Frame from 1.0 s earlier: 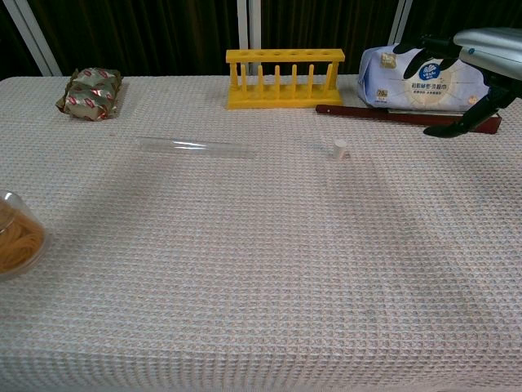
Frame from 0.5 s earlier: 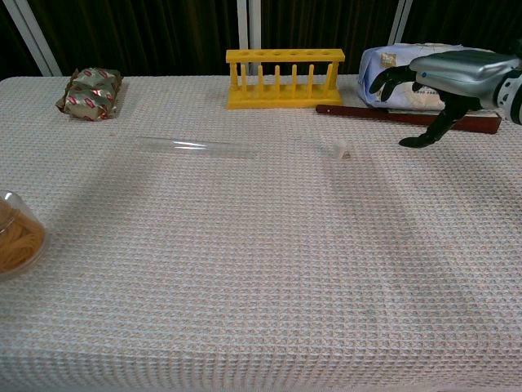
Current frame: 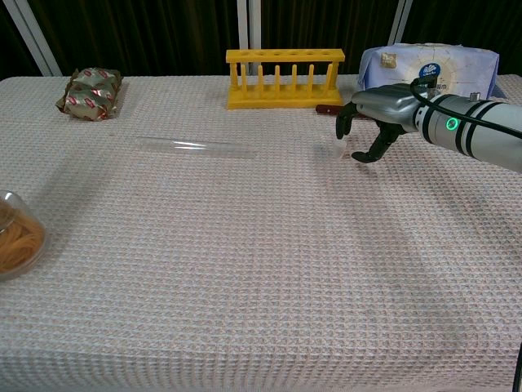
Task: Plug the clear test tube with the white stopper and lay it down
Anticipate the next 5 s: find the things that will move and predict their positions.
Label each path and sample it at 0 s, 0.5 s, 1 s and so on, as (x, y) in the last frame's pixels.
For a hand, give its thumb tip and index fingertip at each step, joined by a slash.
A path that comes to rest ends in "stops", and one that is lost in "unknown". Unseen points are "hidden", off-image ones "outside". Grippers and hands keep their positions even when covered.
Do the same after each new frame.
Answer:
clear test tube: (197, 147) (197, 147) (197, 147) (197, 147) (197, 147) (197, 147) (197, 147) (197, 147) (197, 140) (214, 116) (256, 98)
white stopper: (339, 149) (339, 149) (339, 148) (341, 136) (381, 92) (473, 50) (465, 69) (464, 73) (464, 75) (445, 38) (374, 11)
left robot hand: outside outside outside outside (58, 121)/(83, 59) (191, 145)/(212, 109) (217, 151)/(225, 135) (212, 152)/(219, 141) (213, 144)/(216, 134) (231, 115)/(234, 103) (269, 95)/(273, 80)
right robot hand: (352, 155)/(339, 137) (343, 151)/(334, 139) (342, 148)/(337, 138) (344, 136)/(341, 126) (387, 93)/(383, 80) (481, 51)/(478, 35) (473, 70)/(468, 56) (471, 74)/(467, 60) (472, 76)/(468, 62) (455, 39)/(450, 21) (387, 6)/(380, 0)

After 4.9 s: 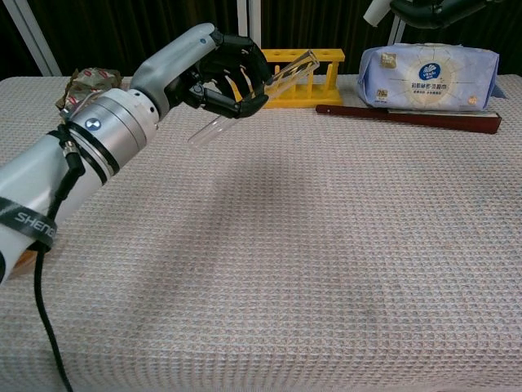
clear test tube: (253, 100) (268, 88) (274, 84) (276, 80) (270, 82) (266, 85) (259, 92) (207, 143) (209, 147) stops
white stopper: (378, 10) (355, 14) (343, 15) (332, 12) (327, 19) (327, 28) (325, 45) (266, 140) (262, 158) (260, 168) (260, 168)
left robot hand: (267, 97)/(270, 82) (280, 84)/(284, 72) (287, 79)/(290, 67) (289, 72)/(289, 59) (284, 74)/(286, 60) (282, 78)/(285, 64) (277, 89)/(279, 73) (223, 149)/(228, 136) (160, 122)/(172, 92) (122, 106)/(139, 65) outside
right robot hand: (391, 5)/(385, 0) (367, 10)/(361, 0) (355, 12)/(350, 0) (344, 9)/(339, 0) (338, 19)/(333, 2) (338, 44)/(333, 10) (356, 58)/(347, 12) (491, 44)/(498, 7) outside outside outside

